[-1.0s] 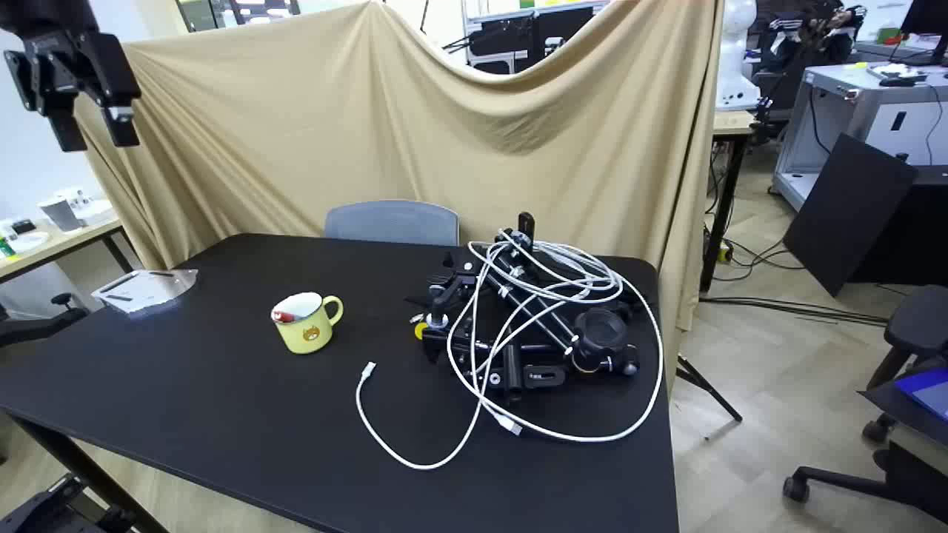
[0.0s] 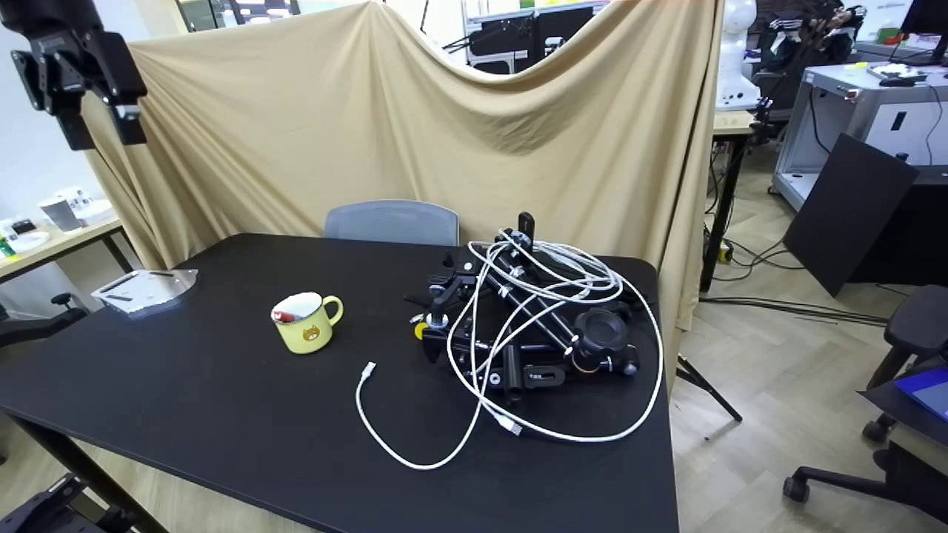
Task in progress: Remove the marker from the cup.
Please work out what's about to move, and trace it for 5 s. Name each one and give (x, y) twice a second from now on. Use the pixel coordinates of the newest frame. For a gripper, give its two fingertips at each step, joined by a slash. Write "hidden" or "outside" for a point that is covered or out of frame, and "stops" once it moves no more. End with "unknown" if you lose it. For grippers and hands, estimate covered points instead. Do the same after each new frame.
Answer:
gripper: (135, 144)/(87, 148) (214, 162)/(171, 165) (255, 228)/(214, 227) (268, 280)/(228, 277) (277, 315)/(237, 312) (286, 305)/(245, 304) (291, 296)/(250, 297) (295, 309)/(255, 309) (291, 318)/(270, 317) (286, 318)/(277, 318) (268, 308)/(259, 308)

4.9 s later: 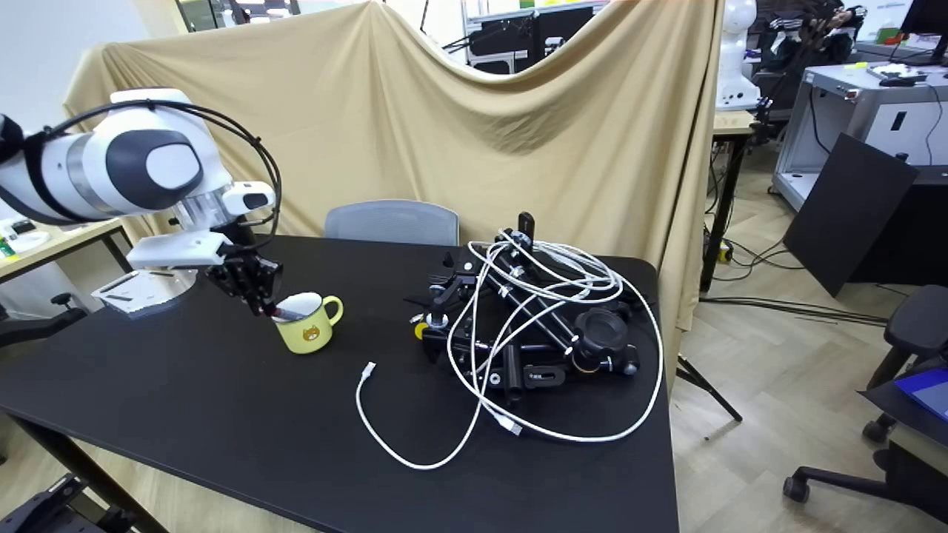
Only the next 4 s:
marker with red cap: (289, 315) (278, 283) (300, 274) (327, 291) (343, 324) (348, 337) (347, 340) (347, 360) (343, 359)
gripper: (271, 311)/(262, 311) (254, 279)/(244, 279) (276, 267)/(267, 269) (307, 287)/(298, 287) (323, 324)/(314, 325) (327, 341)/(320, 340) (319, 343)/(314, 340) (326, 356)/(311, 348) (315, 363)/(294, 344)

